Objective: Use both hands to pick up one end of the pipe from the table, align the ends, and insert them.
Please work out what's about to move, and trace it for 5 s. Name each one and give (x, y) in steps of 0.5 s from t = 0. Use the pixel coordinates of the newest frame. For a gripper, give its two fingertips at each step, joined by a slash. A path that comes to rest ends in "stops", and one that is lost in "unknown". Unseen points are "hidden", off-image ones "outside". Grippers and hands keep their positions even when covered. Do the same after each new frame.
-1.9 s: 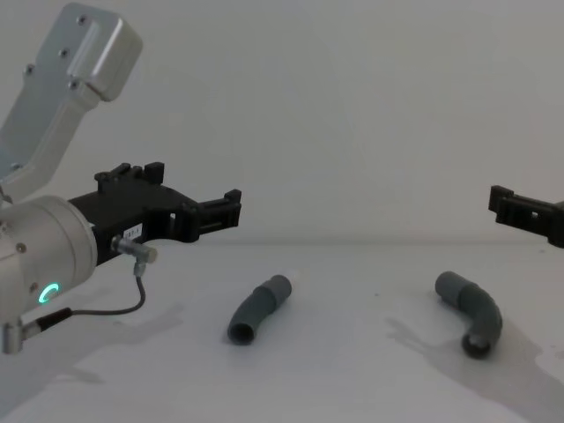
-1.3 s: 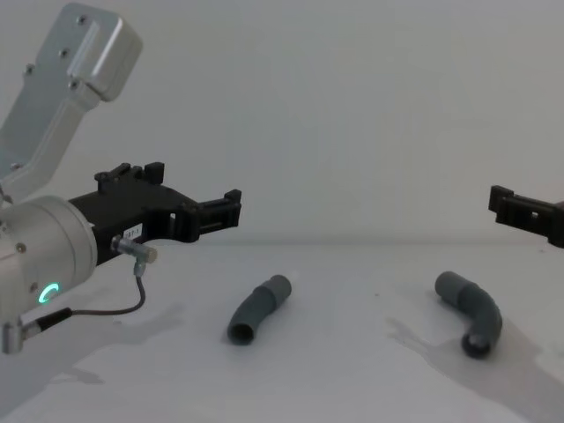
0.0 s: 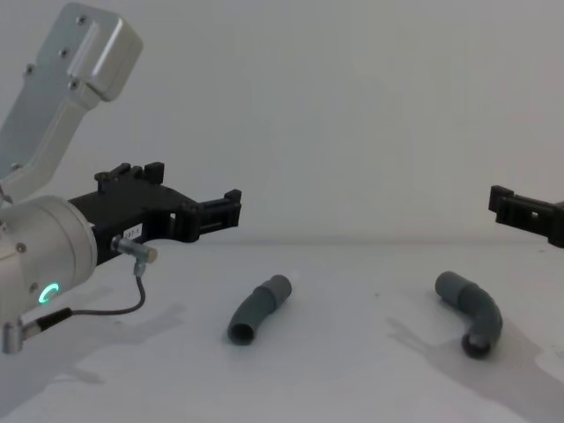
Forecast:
robot's left gripper: (167, 168)/(240, 198) (167, 168)/(240, 198) (174, 173)/(246, 204) (188, 204)/(259, 234) (177, 246)/(248, 271) (184, 253)/(252, 277) (200, 259)/(264, 281) (214, 268)/(275, 291) (221, 275)/(279, 300) (230, 280)/(287, 305) (245, 287)/(285, 305)

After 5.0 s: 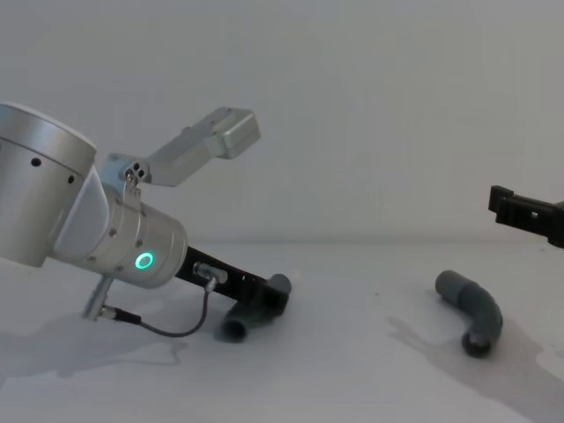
gray hose with white connector: (256, 306) (248, 303) (248, 303) (248, 303) (248, 303) (248, 303) (248, 303) (248, 303) (248, 303) (251, 298) (255, 289)
gray hose with gray socket: (474, 309) (474, 309) (474, 309) (474, 309) (474, 309) (474, 309) (474, 309) (482, 309) (489, 307) (492, 303) (493, 300)
robot's left gripper: (245, 287)/(285, 305) (255, 292)/(276, 301) (256, 292)/(276, 301) (256, 292)/(276, 301) (256, 292)/(276, 301) (256, 292)/(276, 301) (256, 292)/(276, 301) (256, 292)/(276, 301) (256, 293)/(276, 301) (256, 293)/(276, 302) (260, 287)/(280, 296)
robot's right gripper: (499, 194)/outside (499, 194)/outside (498, 193)/outside (463, 210)/(537, 190) (447, 241)/(516, 226) (450, 269)/(519, 258) (454, 296)/(522, 285) (454, 308)/(520, 294) (463, 309)/(509, 299) (477, 307)/(498, 302) (479, 305)/(498, 301)

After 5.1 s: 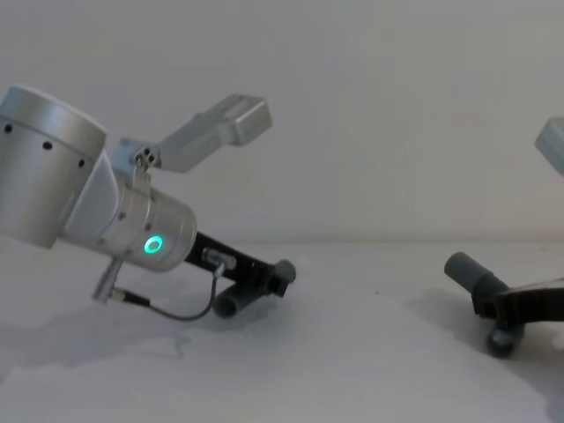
gray hose with white connector: (256, 287) (278, 235) (291, 218) (307, 214) (324, 218) (340, 222) (352, 223) (362, 225) (360, 223) (361, 222) (366, 226)
gray hose with gray socket: (493, 300) (501, 269) (516, 258) (525, 268) (530, 267) (534, 264) (532, 256) (530, 249) (526, 246) (522, 244) (521, 238)
robot's left gripper: (263, 279)/(283, 289) (290, 227)/(308, 238) (307, 210)/(322, 223) (328, 204)/(339, 218) (348, 209)/(355, 224) (364, 218)/(369, 235) (378, 220)/(384, 236) (386, 222)/(391, 239) (384, 221)/(389, 236) (385, 219)/(390, 234) (390, 226)/(395, 241)
robot's right gripper: (479, 301)/(498, 296) (480, 266)/(498, 258) (491, 257)/(505, 244) (502, 281)/(511, 262) (521, 297)/(527, 274) (528, 279)/(534, 256) (526, 271)/(533, 248) (522, 265)/(530, 243) (518, 262)/(526, 240) (511, 258)/(518, 235) (509, 247)/(517, 224)

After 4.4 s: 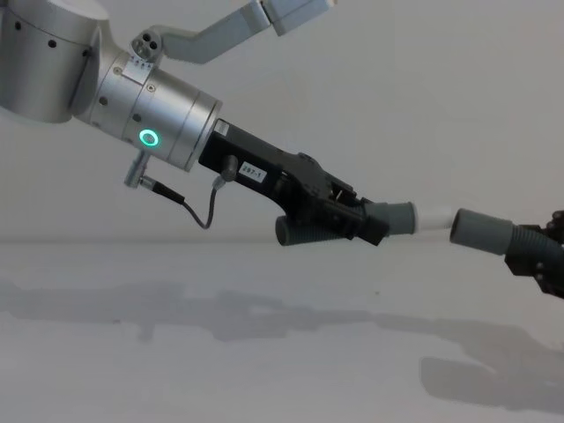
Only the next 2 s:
gray hose with white connector: (360, 221) (365, 226) (371, 230) (375, 233) (375, 233)
gray hose with gray socket: (522, 245) (521, 239) (520, 234) (520, 229) (519, 229)
robot's left gripper: (384, 219)/(389, 235) (389, 223)/(394, 238) (395, 231)/(400, 247) stops
robot's right gripper: (512, 261)/(520, 238) (509, 249)/(516, 226) (508, 241)/(516, 218) stops

